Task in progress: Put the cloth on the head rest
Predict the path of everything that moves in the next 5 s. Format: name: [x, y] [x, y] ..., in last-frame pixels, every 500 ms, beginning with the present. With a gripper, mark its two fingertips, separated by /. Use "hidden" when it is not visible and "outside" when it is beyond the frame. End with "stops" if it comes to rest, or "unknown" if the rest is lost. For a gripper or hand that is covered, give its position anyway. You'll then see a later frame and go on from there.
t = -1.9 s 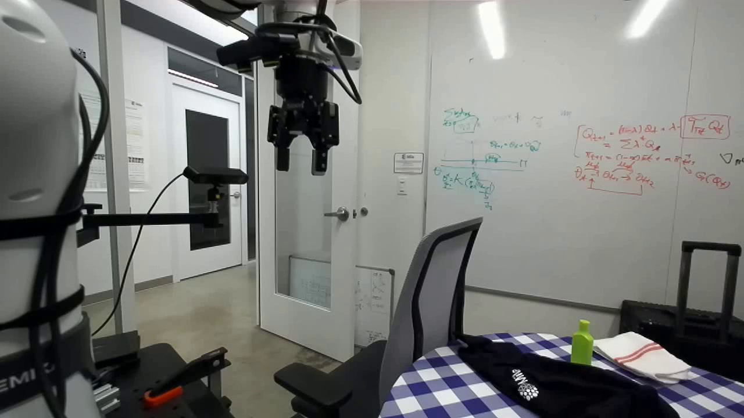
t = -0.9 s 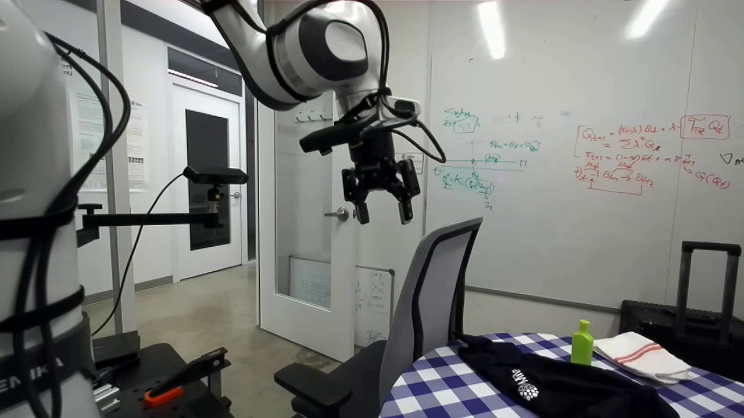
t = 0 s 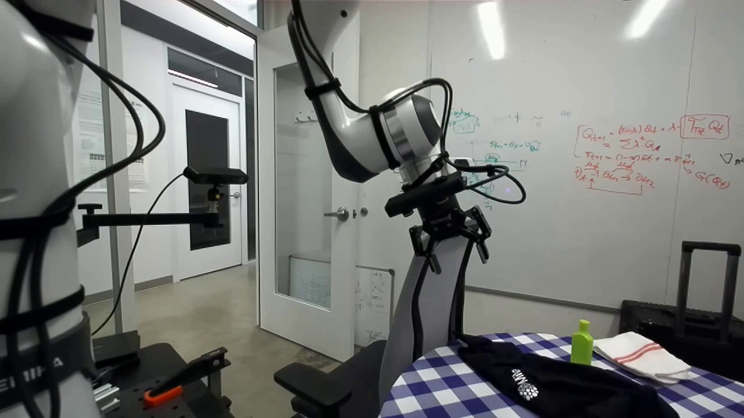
black cloth with white logo: [560, 383] [560, 383] [560, 383] [560, 383] [560, 383] [561, 384] [564, 385] [566, 382] [567, 370] [569, 359] [567, 361]
gripper: [482, 261]/[440, 272] [513, 301]/[470, 308] [525, 323]/[483, 330] [535, 340]/[494, 347] [543, 368]/[503, 374] [547, 387]/[515, 390] [546, 387]/[538, 387] [555, 376]/[550, 376] [584, 325]/[578, 325] [581, 282]/[576, 282] [571, 301]/[566, 300]

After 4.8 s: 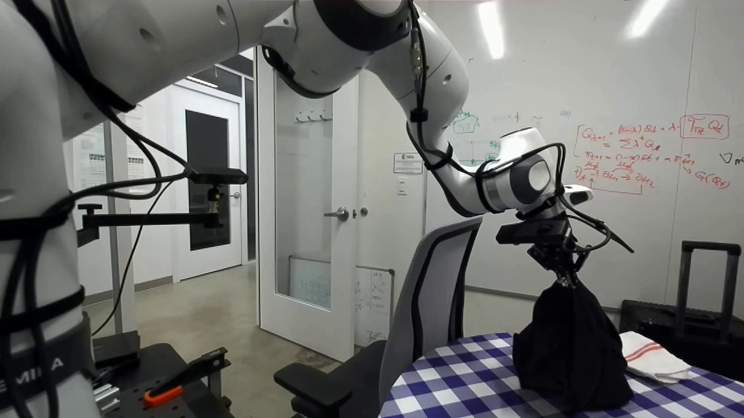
black cloth with white logo: [570, 352] [564, 374] [564, 377] stops
gripper: [573, 286]/[568, 285] [578, 332]/[571, 332] [581, 380]/[552, 382] [558, 341]/[512, 342] [555, 333]/[516, 329] [562, 342]/[529, 332] [573, 354]/[540, 345] [585, 334]/[556, 324] [578, 319]/[551, 309] [566, 328]/[540, 319] [563, 344]/[537, 335]

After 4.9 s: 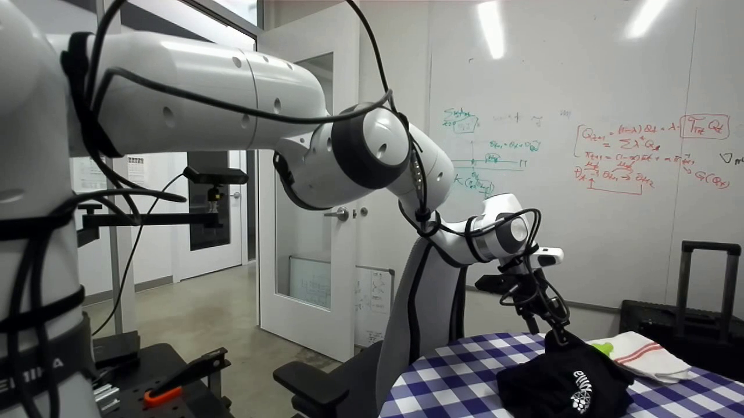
black cloth with white logo: [564, 380] [564, 380] [564, 380] [567, 381] [579, 371] [588, 356] [581, 325] [574, 295] [565, 276] [554, 276] [523, 294]
gripper: [563, 343]/[536, 334] [572, 341]/[544, 334] [580, 340]/[551, 335] [579, 345]/[563, 342] [580, 330]/[579, 329] [600, 277]/[599, 277] [592, 210]/[591, 210] [576, 190]/[575, 190] [548, 213]/[547, 213] [547, 201]/[546, 202] [529, 206]/[528, 206]

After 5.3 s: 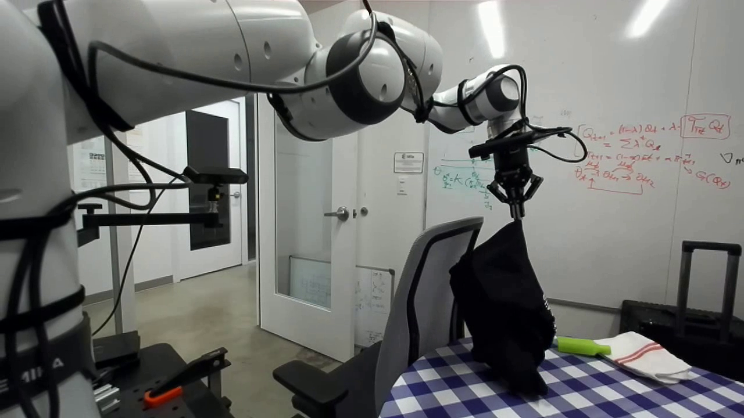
black cloth with white logo: [503, 307] [532, 256] [498, 240] [475, 244] [507, 255] [541, 284] [519, 336] [507, 367] stops
gripper: [521, 221]/[519, 221] [531, 158]/[529, 158] [478, 161]/[477, 162] [470, 166]/[469, 166] [514, 167]/[513, 167] [526, 183]/[525, 183] [533, 250]/[532, 250] [542, 347]/[538, 347] [565, 377]/[534, 371] [579, 312]/[536, 307] [549, 298]/[522, 299]

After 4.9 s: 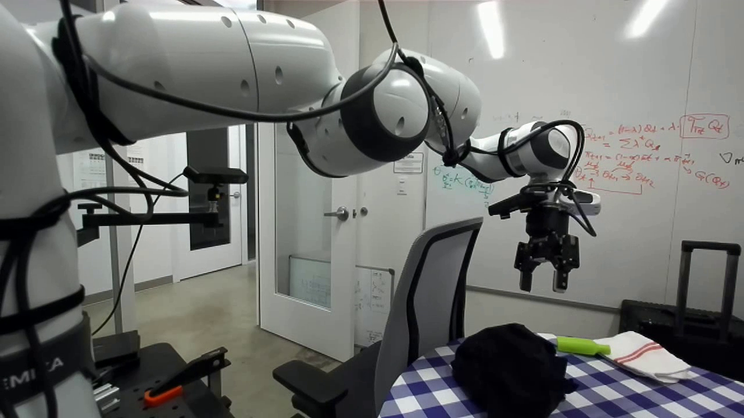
black cloth with white logo: [510, 370] [510, 370] [510, 370] [510, 370] [510, 370] [515, 366] [519, 342] [509, 321] [510, 303] [511, 285] [508, 267]
gripper: [560, 293]/[528, 292] [524, 326]/[511, 330] [526, 341]/[527, 339] [517, 359]/[523, 358] [512, 365]/[515, 363] [527, 348]/[527, 348] [531, 274]/[531, 274] [535, 208]/[535, 208] [532, 137]/[531, 137] [530, 100]/[529, 100] [510, 81]/[509, 81]

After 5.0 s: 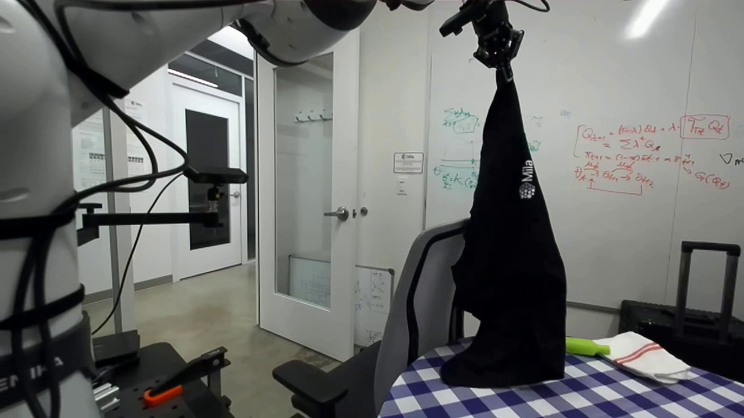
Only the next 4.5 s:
black cloth with white logo: [508, 267] [485, 252] [478, 262] [476, 284] [478, 292] stops
gripper: [510, 81]/[509, 81] [459, 70]/[458, 71] [417, 125]/[417, 125] [413, 200]/[412, 200] [407, 240]/[401, 243] [415, 219]/[394, 227] [433, 187]/[405, 194] [490, 178]/[457, 184] [533, 176]/[498, 180] [569, 180]/[528, 184]

